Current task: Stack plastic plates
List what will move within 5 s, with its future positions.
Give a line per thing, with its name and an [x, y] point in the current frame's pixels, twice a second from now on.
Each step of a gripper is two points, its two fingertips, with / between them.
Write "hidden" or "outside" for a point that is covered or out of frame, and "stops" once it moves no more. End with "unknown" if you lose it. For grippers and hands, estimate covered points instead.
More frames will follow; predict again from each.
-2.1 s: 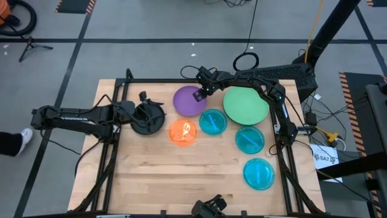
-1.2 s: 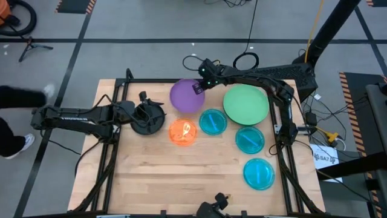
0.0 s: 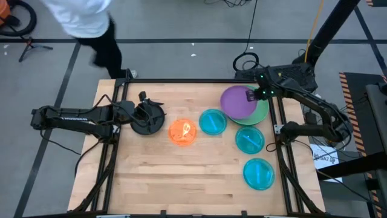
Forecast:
black plastic plate: [147, 119] [147, 119] [147, 119] [147, 119] [147, 119] [147, 119] [147, 119] [147, 119] [153, 119] [159, 118] [168, 107]
robot's left gripper: [164, 104]/[167, 114] [164, 104]/[167, 114] [164, 104]/[167, 114] [163, 103]/[166, 112] [152, 99]/[158, 105] [157, 101]/[160, 109] [155, 102]/[155, 110] [156, 104]/[157, 111] [157, 105]/[157, 111] [158, 104]/[158, 104] [162, 90]/[162, 90]
robot's right gripper: [253, 95]/[253, 95] [256, 95]/[256, 95] [255, 94]/[258, 94] [254, 95]/[257, 94] [248, 98]/[251, 96] [238, 112]/[240, 109] [234, 120]/[235, 116] stops

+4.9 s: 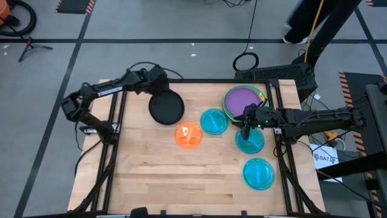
black plastic plate: [166, 107] [174, 106] [185, 113] [186, 119] [189, 110] [191, 110] [193, 110] [195, 112] [197, 112] [201, 114] [221, 103]
robot's left gripper: [162, 91]/[162, 91] [165, 90]/[165, 90] [173, 97]/[173, 97] [172, 103]/[172, 103] [172, 99]/[172, 100] [173, 98]/[173, 98] [173, 98]/[174, 98] [177, 100]/[177, 101] [176, 101]/[179, 103] [172, 101]/[178, 108] [167, 98]/[173, 105]
robot's right gripper: [232, 122]/[234, 118] [231, 120]/[233, 116] [216, 123]/[217, 118] [210, 122]/[213, 116] [208, 119]/[211, 113] [207, 116]/[210, 110] [207, 115]/[210, 109] [208, 113]/[210, 109] [209, 111]/[210, 110] [212, 111]/[212, 110] [237, 98]/[237, 98]

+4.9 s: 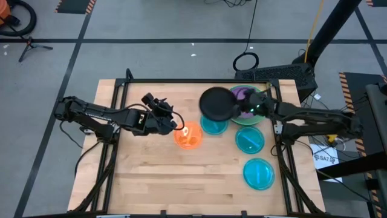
black plastic plate: [218, 104] [239, 98] [240, 100] [240, 103] stops
robot's right gripper: [232, 100]/[232, 100] [254, 96]/[255, 96] [256, 95]/[259, 95] [255, 99]/[258, 99] [258, 100]/[262, 100] [250, 97]/[254, 97] [233, 113]/[234, 111] [226, 129]/[227, 128] [240, 142]/[243, 139] [239, 148]/[243, 144] [236, 150]/[241, 146]

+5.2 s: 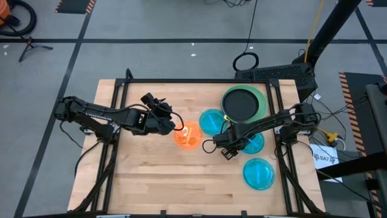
translucent teal plate: [250, 140] [249, 140] [248, 140] [248, 140] [245, 141] [235, 140] [230, 138] [228, 129] [228, 120] [230, 109] [235, 102]
robot's right gripper: [235, 150]/[241, 146] [236, 150]/[241, 145] [236, 148]/[238, 146] [236, 148]/[236, 148] [235, 149]/[235, 149] [227, 150]/[227, 150] [224, 149]/[224, 149] [225, 139]/[225, 139] [223, 132]/[223, 132] [228, 118]/[228, 118] [233, 109]/[233, 109]

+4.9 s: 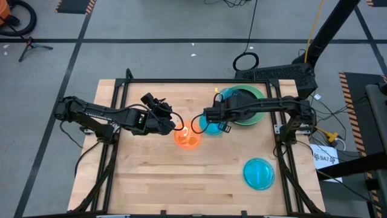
translucent teal plate: [233, 102] [239, 102] stops
robot's left gripper: [166, 99]/[171, 106] [166, 99]/[171, 106] [166, 99]/[171, 106] [166, 99]/[171, 106] [166, 99]/[171, 106] [165, 99]/[171, 106] [165, 99]/[170, 106] [165, 102]/[170, 109] [164, 106]/[170, 113] [164, 110]/[170, 117] [163, 111]/[168, 119]
robot's right gripper: [231, 110]/[231, 110] [236, 108]/[236, 108] [236, 108]/[236, 108] [235, 108]/[235, 108] [234, 110]/[236, 108] [235, 110]/[237, 107] [230, 109]/[232, 107] [218, 116]/[220, 113] [208, 129]/[209, 125] [201, 134]/[202, 131] [202, 138]/[202, 135]

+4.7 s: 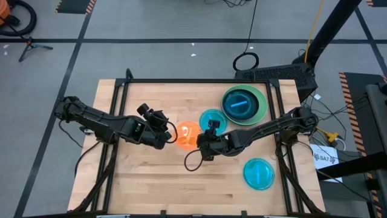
robot's left gripper: [163, 111]/[168, 118] [163, 113]/[168, 120] [161, 120]/[166, 127] [165, 125]/[170, 132] stops
robot's right gripper: [200, 137]/[201, 133] [202, 139]/[202, 135] [200, 139]/[201, 136] [198, 138]/[199, 134] [198, 138]/[199, 134] [192, 146]/[193, 142] [191, 154]/[190, 151] [189, 150]/[189, 146] [189, 147]/[189, 141] [188, 147]/[188, 141] [188, 151]/[188, 145]

